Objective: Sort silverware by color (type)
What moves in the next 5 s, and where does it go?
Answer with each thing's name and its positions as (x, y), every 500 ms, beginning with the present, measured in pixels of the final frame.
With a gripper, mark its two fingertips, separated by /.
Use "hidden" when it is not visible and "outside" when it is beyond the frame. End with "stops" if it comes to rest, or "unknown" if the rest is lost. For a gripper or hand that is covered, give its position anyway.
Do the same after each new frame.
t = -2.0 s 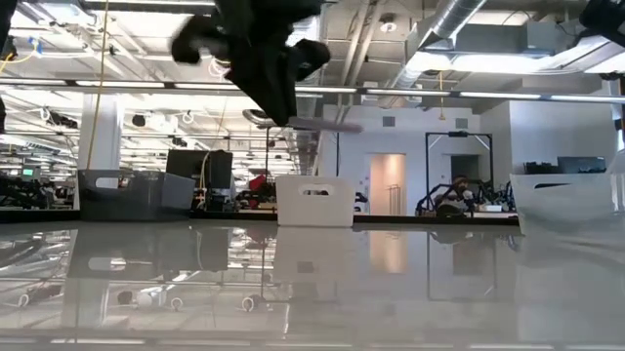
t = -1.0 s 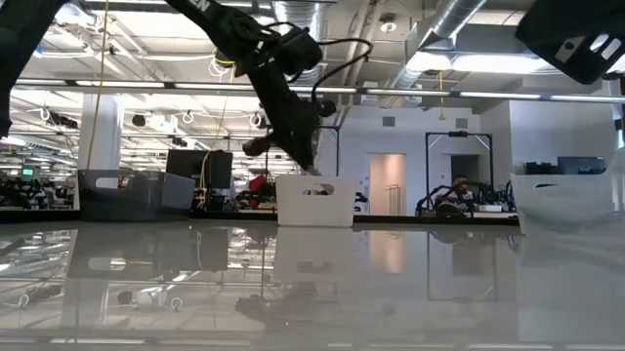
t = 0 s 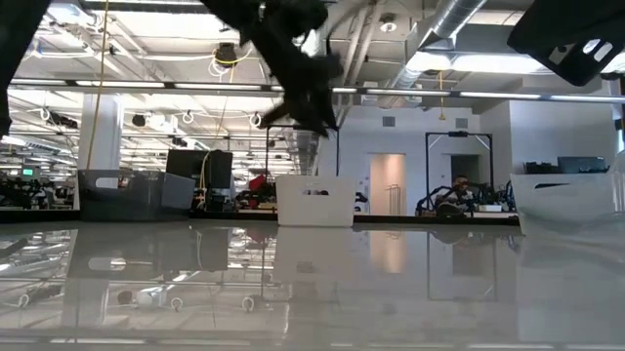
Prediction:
black plastic fork: hidden hidden hidden hidden hidden hidden hidden hidden (136, 73) (159, 98) (156, 138)
robot's left gripper: (335, 130)/(329, 137) (259, 32)/(256, 13) outside outside outside outside outside (34, 92)/(34, 92) (159, 75)/(159, 75) (167, 96)/(167, 96) (150, 146)/(150, 146)
robot's right gripper: (520, 34)/(518, 38) (496, 48)/(495, 51) (540, 15)/(537, 21) (595, 3)/(589, 10) outside outside outside outside outside outside outside

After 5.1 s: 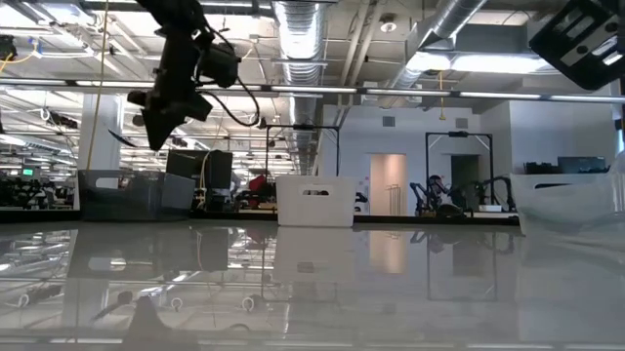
robot's left gripper: (152, 150)/(152, 150) (155, 169)/(155, 169) (144, 170)/(145, 171) (146, 165)/(151, 168) (230, 112)/(233, 110) outside (193, 55)/(191, 46) (160, 50)/(152, 39) (155, 91)/(147, 82) (154, 109)/(146, 101) (154, 110)/(146, 102)
robot's right gripper: outside (601, 60)/(595, 65) (562, 78)/(558, 82) (551, 83)/(547, 87) outside outside (491, 44)/(491, 46) (505, 73)/(504, 75) (506, 88)/(505, 90) stops

